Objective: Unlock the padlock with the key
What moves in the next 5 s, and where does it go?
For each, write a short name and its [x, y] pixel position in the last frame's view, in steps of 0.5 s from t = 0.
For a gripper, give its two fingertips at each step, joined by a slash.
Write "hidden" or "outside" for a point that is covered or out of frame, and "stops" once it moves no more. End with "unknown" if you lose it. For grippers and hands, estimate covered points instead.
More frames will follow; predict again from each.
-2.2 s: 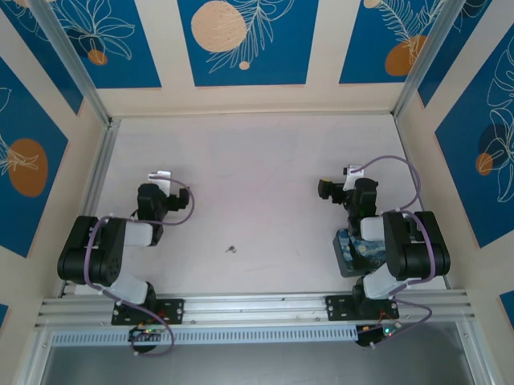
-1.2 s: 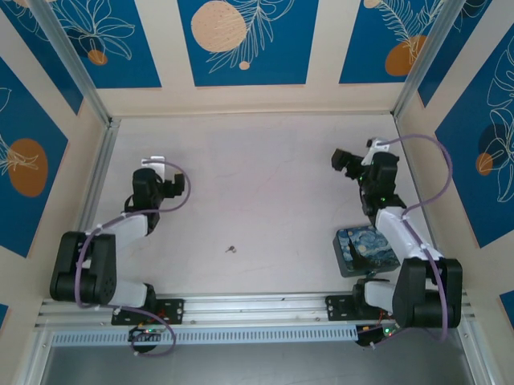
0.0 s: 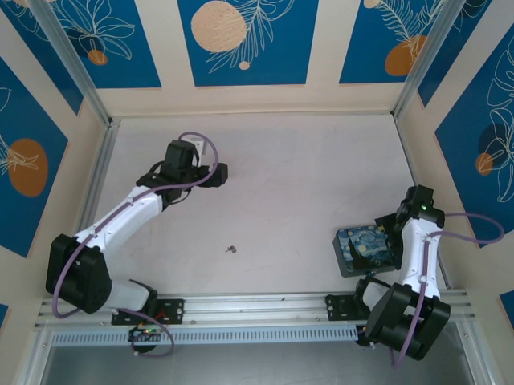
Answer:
blue Starry Night tin box: [369, 250] [353, 241] [337, 232] [288, 203] [279, 197] [274, 200] [269, 203] [263, 206] stops
small padlock: [371, 274] [356, 263] [341, 252] [297, 222] [288, 217] [281, 220] [272, 224] [264, 229] stops
robot's left gripper: [196, 169]/[223, 170] [197, 169]/[224, 171] [198, 170]/[225, 171] [194, 174]/[222, 173] [193, 181]/[220, 177] [200, 187]/[227, 181] [213, 191]/[238, 185] [232, 197]/[256, 190] [238, 189]/[261, 182] [225, 186]/[250, 180] [191, 202]/[217, 193]
robot's right gripper: [384, 231]/[397, 260] [360, 225]/[377, 252] [328, 207]/[347, 230] [262, 169]/[284, 187] [297, 162]/[317, 179] [284, 177]/[300, 194] [276, 184]/[291, 202] [275, 187]/[291, 205] [279, 182]/[292, 202] [281, 180]/[295, 199] [265, 211]/[283, 214]

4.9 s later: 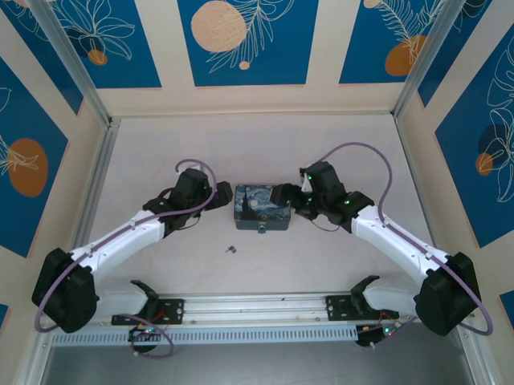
small keys on a ring: [231, 249] [231, 249] hidden hidden hidden hidden hidden hidden hidden [280, 193] [280, 193]
robot's left gripper: [199, 197]/[226, 190] [174, 204]/[199, 191] [169, 208]/[192, 193] [167, 209]/[189, 194] [168, 210]/[189, 194] [167, 210]/[189, 194] [169, 211]/[191, 195] [189, 205]/[207, 189] [232, 188]/[252, 177] [253, 177]/[270, 168] [264, 172]/[273, 168]
robot's right gripper: [273, 197]/[291, 205] [238, 241]/[251, 235] [230, 254]/[239, 246] [230, 252]/[238, 244] [231, 252]/[238, 244] [232, 251]/[235, 248] [239, 247]/[239, 247] [253, 230]/[253, 230] [283, 203]/[283, 203] [287, 192]/[287, 192] [284, 191]/[284, 191]

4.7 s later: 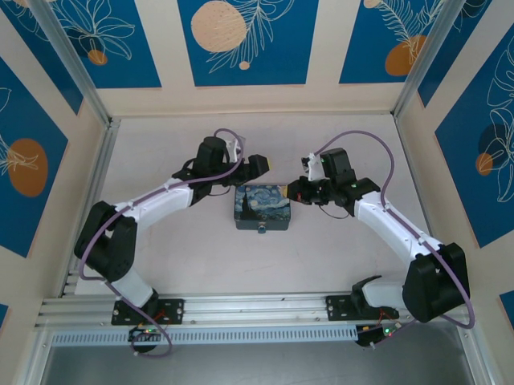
small keys on a ring: [280, 193] [279, 193] [278, 192] [277, 191] [278, 190] [279, 189] [278, 181] [277, 172] [276, 166] [275, 160] [275, 161]
robot's left gripper: [258, 174]/[271, 167] [270, 175]/[276, 172] [274, 179]/[278, 177] [276, 180]/[280, 178] [276, 183]/[279, 182] [279, 183]/[279, 183] [276, 177]/[276, 177] [273, 161]/[273, 161] [271, 158]/[271, 158] stops
robot's right gripper: [286, 193]/[286, 193] [283, 189]/[283, 189] [282, 190]/[282, 190] [281, 190]/[282, 190] [283, 189]/[283, 189] [283, 189]/[283, 189] [293, 178]/[307, 190] [297, 164]/[302, 173] [285, 157]/[287, 160] [278, 157]/[279, 160] [275, 155]/[276, 157]

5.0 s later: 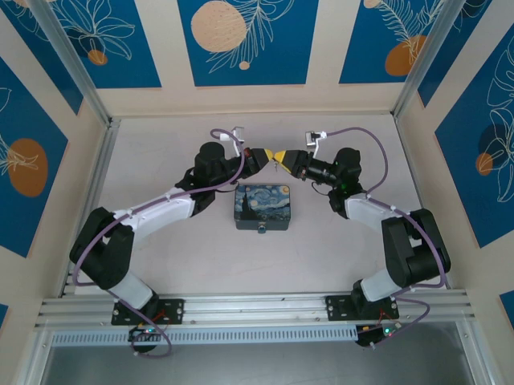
blue Starry Night tin box: [263, 207] [263, 207] [263, 207] [263, 207] [263, 207] [263, 207] [263, 207] [263, 207] [264, 205] [271, 199] [274, 196]
small keys on a ring: [275, 161] [273, 161] [274, 162] [275, 164] [276, 167] [283, 182] [287, 193] [284, 196] stops
robot's left gripper: [272, 154]/[272, 154] [272, 154]/[272, 154] [272, 155]/[272, 155] [273, 156]/[273, 156] [276, 159]/[276, 159] [257, 155]/[271, 151] [231, 230]/[249, 230] [245, 242]/[265, 246] [251, 231]/[270, 237] [265, 223]/[283, 229] [273, 217]/[288, 219]
robot's right gripper: [275, 155]/[276, 157] [275, 157]/[275, 158] [275, 158]/[275, 159] [277, 161]/[277, 161] [278, 165]/[278, 165] [286, 180]/[286, 180] [292, 193]/[292, 193] [287, 195]/[287, 195] [284, 198]/[284, 198] [285, 195]/[285, 195] [287, 193]/[287, 193]

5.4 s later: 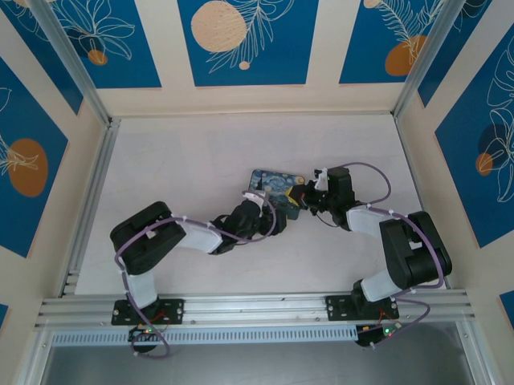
blue Starry Night tin box: [276, 194] [275, 192] [279, 191] [279, 191] [279, 190] [279, 189] [276, 188] [263, 190] stops
small keys on a ring: [284, 195] [284, 193] [284, 193] [285, 192] [285, 192] [285, 192] [288, 186] [287, 197] [285, 211] [283, 219] [279, 213]
robot's left gripper: [266, 214]/[284, 217] [263, 214]/[282, 220] [276, 212]/[292, 215] [276, 212]/[288, 212] [276, 212]/[284, 212] [275, 211]/[280, 211] [277, 209]/[278, 209] [254, 208]/[255, 208] [257, 213]/[258, 212] [265, 206]/[265, 206] [264, 201]/[265, 200]
robot's right gripper: [287, 193]/[287, 193] [287, 192]/[288, 192] [288, 193]/[288, 193] [289, 192]/[289, 192] [289, 192]/[289, 192] [289, 191]/[289, 191] [291, 188]/[291, 188] [294, 197]/[294, 197] [285, 214]/[285, 214] [286, 218]/[286, 218] [284, 214]/[284, 214]

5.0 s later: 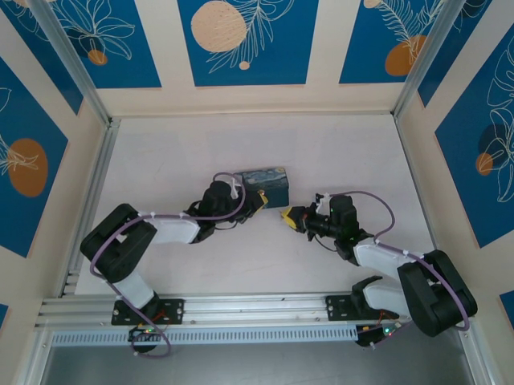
small keys on a ring: [279, 213] [276, 210] [273, 206] [272, 204] [272, 205] [272, 204] [271, 204] [271, 203] [270, 202] [269, 199] [268, 197]
robot's right gripper: [284, 214]/[284, 214] [280, 211]/[280, 211] [278, 206]/[278, 207] [277, 205]/[277, 205] [276, 206]/[276, 207] [276, 205]/[276, 205] [276, 205]/[276, 205] [276, 205]/[276, 205] [276, 204]/[276, 204] [273, 201]/[274, 201] [270, 196]/[270, 196]

